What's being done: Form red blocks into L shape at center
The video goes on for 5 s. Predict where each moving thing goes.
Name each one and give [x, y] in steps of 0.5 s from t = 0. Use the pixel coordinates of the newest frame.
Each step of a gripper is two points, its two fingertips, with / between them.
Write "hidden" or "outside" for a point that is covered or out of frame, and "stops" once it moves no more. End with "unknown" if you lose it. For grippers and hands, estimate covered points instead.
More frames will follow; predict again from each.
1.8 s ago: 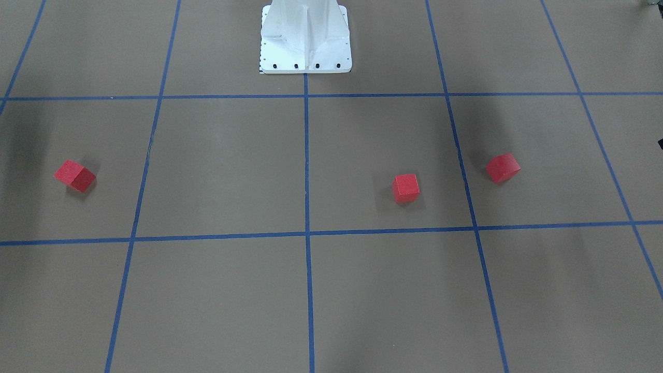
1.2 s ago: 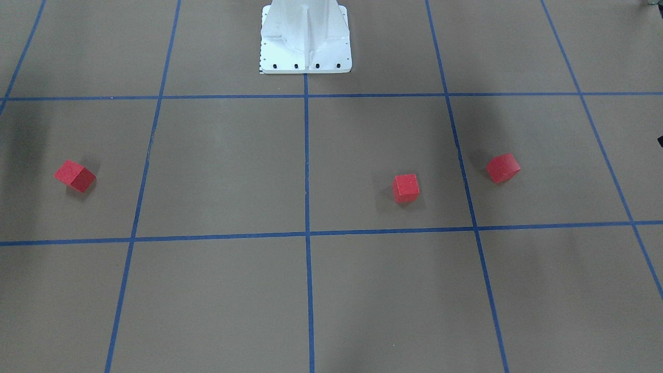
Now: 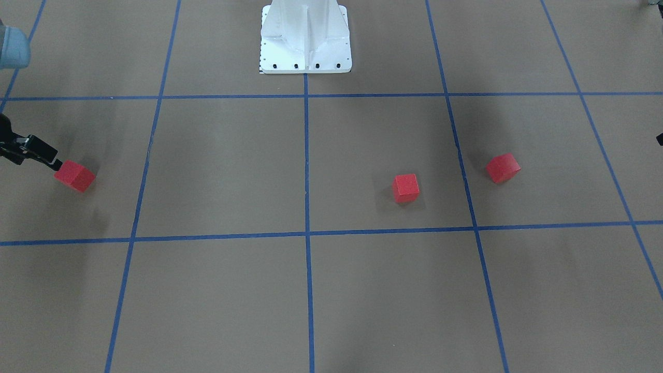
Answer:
red block: [75, 176] [75, 176] [75, 176] [75, 176] [94, 176] [122, 175] [174, 167] [233, 156] [292, 145] [306, 143] [305, 143]
robot's left gripper: outside/[661, 142] outside/[661, 140] outside/[662, 138] outside/[660, 134] outside/[659, 131] outside/[653, 127] outside/[637, 117] stops
robot's right gripper: [57, 168]/[22, 163] [86, 165]/[53, 157] [90, 167]/[57, 159] [92, 175]/[60, 166] [87, 178]/[64, 171] [118, 173]/[99, 170] [236, 155]/[216, 154] [307, 142]/[287, 142] [318, 139]/[298, 140] stops

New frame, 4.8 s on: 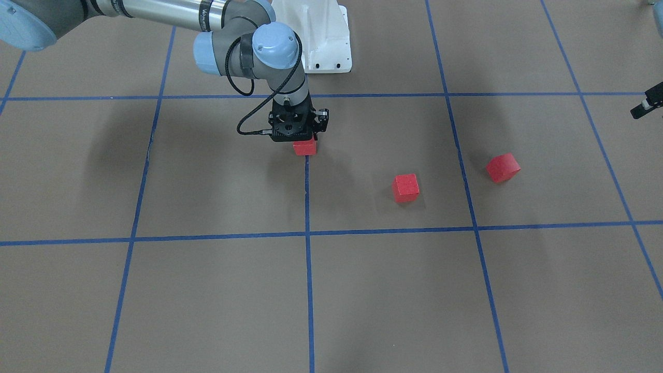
red block: [406, 188] [406, 188] [406, 188] [406, 188] [406, 188] [406, 188] [405, 188] [403, 190] [390, 192] [353, 196] [325, 197]
robot's left gripper: outside/[634, 116] outside/[634, 116] [635, 128]/[606, 125] [544, 150]/[515, 152] [451, 164]/[417, 165] [422, 170]/[387, 171] [417, 182]/[383, 183] [416, 187]/[386, 188] [404, 192]/[384, 193] [365, 193]/[346, 200] [324, 193]/[309, 207]
robot's right gripper: [316, 141]/[297, 142] [316, 142]/[297, 143] [324, 135]/[291, 138] [282, 135]/[246, 137] [223, 159]/[185, 160] [203, 167]/[163, 168] [197, 170]/[158, 170] [197, 170]/[158, 170] [197, 171]/[158, 171] [194, 172]/[154, 171] [190, 172]/[151, 171]

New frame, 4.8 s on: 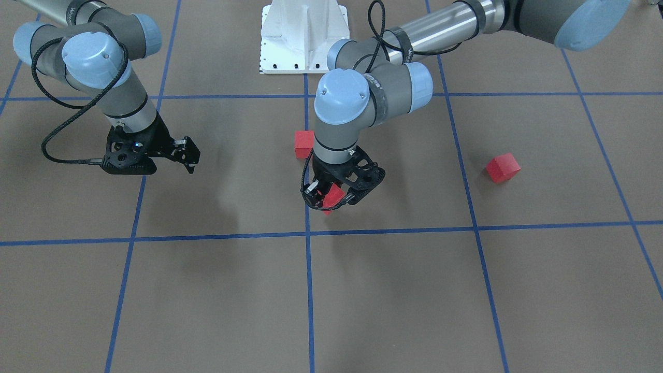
red block: [330, 198] [315, 196] [311, 188] [308, 179] [306, 172] [306, 167] [305, 161] stops
robot's left gripper: [335, 192]/[319, 205] [316, 190]/[304, 206] [313, 186]/[302, 202] [310, 177]/[293, 188] [316, 167]/[295, 171] [313, 159]/[293, 160] stops

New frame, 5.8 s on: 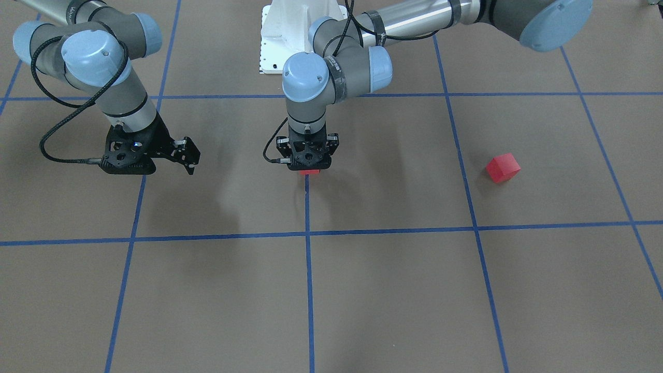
red block: [502, 168] [502, 168] [502, 168] [502, 168] [502, 168] [502, 168] [502, 168] [503, 168] [480, 164] [440, 154] [402, 146]
robot's left gripper: [318, 161]/[298, 162] [322, 157]/[287, 158] [375, 145]/[337, 146] [492, 145]/[455, 146] [547, 154]/[513, 160] [533, 167]/[503, 177] [521, 171]/[492, 181] [518, 168]/[490, 178] [508, 167]/[492, 174] [468, 156]/[453, 167] [407, 143]/[399, 160]

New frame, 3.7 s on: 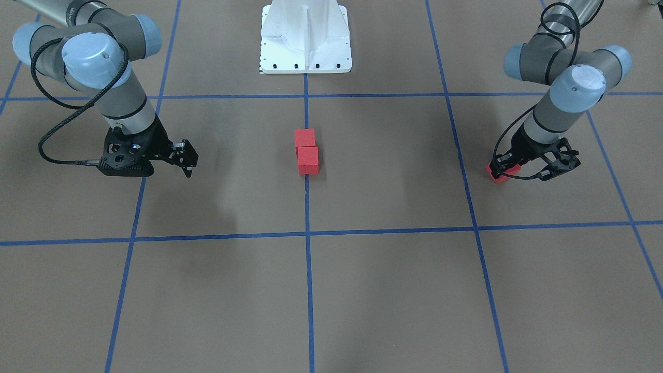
red block: [503, 169] [463, 160] [423, 150] [392, 148] [368, 152] [344, 156] [331, 157] stops
robot's left gripper: [514, 169]/[493, 177] [499, 161]/[482, 168] [441, 150]/[428, 164] [387, 144]/[382, 161] [355, 150]/[354, 168] [341, 153]/[340, 171] [335, 151]/[333, 169] stops

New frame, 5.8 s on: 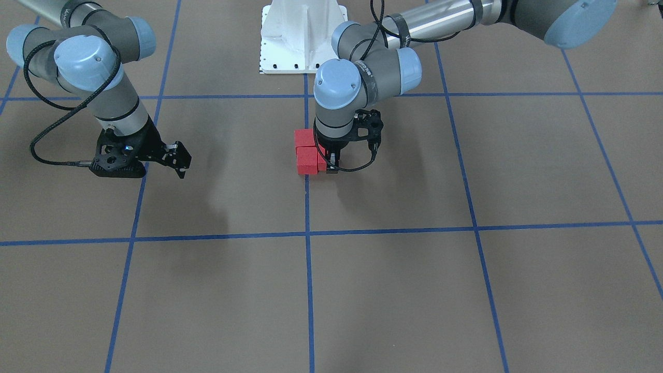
robot's left gripper: [332, 152]/[331, 170] [331, 152]/[331, 170] [332, 152]/[332, 170] [331, 152]/[331, 170] [330, 151]/[330, 172] [329, 145]/[329, 176] [374, 119]/[371, 149] [451, 116]/[435, 141] [553, 151]/[527, 170] outside/[628, 179] outside
robot's right gripper: [182, 177]/[142, 175] [182, 177]/[142, 175] [181, 177]/[142, 176] [181, 177]/[142, 176] [181, 177]/[142, 176] [181, 177]/[141, 176] [177, 179]/[138, 177] [145, 188]/[103, 187] [65, 190]/[20, 191] outside outside

